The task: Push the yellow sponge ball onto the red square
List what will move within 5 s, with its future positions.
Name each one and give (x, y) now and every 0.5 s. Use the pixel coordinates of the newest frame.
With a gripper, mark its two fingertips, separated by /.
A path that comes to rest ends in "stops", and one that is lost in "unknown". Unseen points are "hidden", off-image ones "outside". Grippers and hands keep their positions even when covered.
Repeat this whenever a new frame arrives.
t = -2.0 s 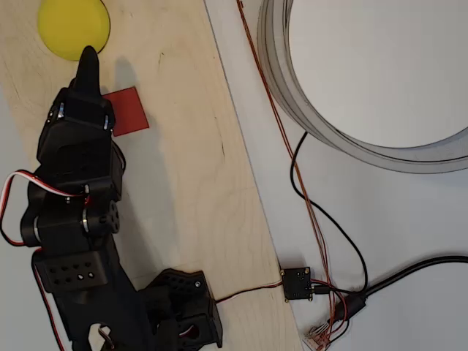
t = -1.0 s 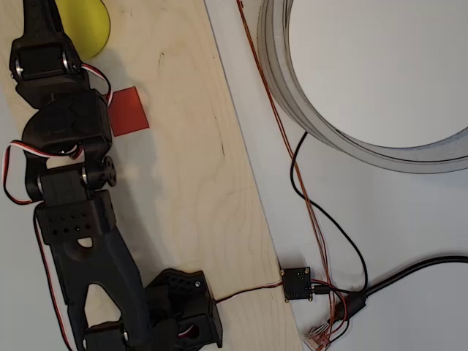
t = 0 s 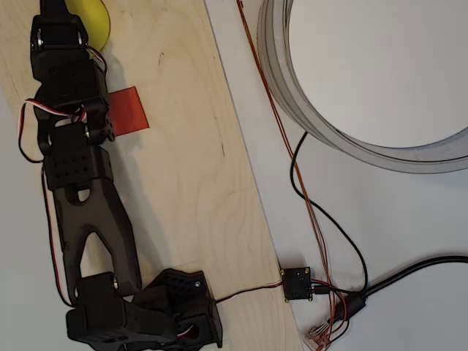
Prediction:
yellow sponge ball: (74, 24) (74, 24) (74, 24) (74, 24) (74, 24) (73, 24) (75, 29) (81, 44) (92, 65) (101, 83) (109, 99)
gripper: outside (65, 23)/(72, 5) (67, 37)/(72, 17) outside outside outside outside (63, 17)/outside (77, 42)/(86, 23) (86, 60)/(95, 41) (96, 79)/(105, 61)

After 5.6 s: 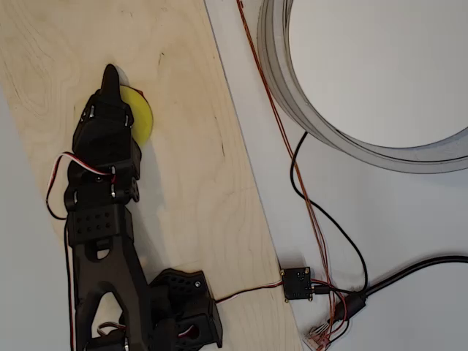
gripper: (104, 93)/(112, 75) (99, 74)/(105, 55) (66, 69)/(72, 49) (47, 96)/(53, 76) (58, 119)/(64, 100) (65, 127)/(69, 110) (76, 130)/(79, 113) (83, 128)/(86, 111) (88, 125)/(91, 108) (93, 122)/(96, 106) (80, 117)/(85, 102)

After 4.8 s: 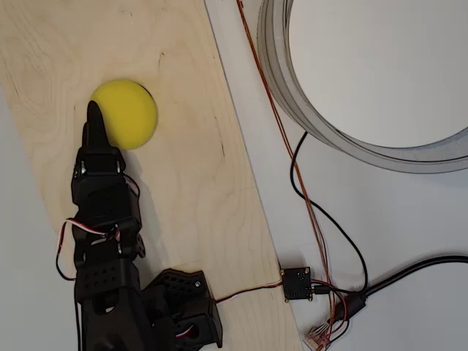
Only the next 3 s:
gripper: (89, 121)/(93, 106) (65, 103)/(67, 90) (50, 64)/(41, 58) (44, 65)/(18, 65) (54, 54)/(47, 53) (40, 59)/(36, 60) (25, 65)/outside

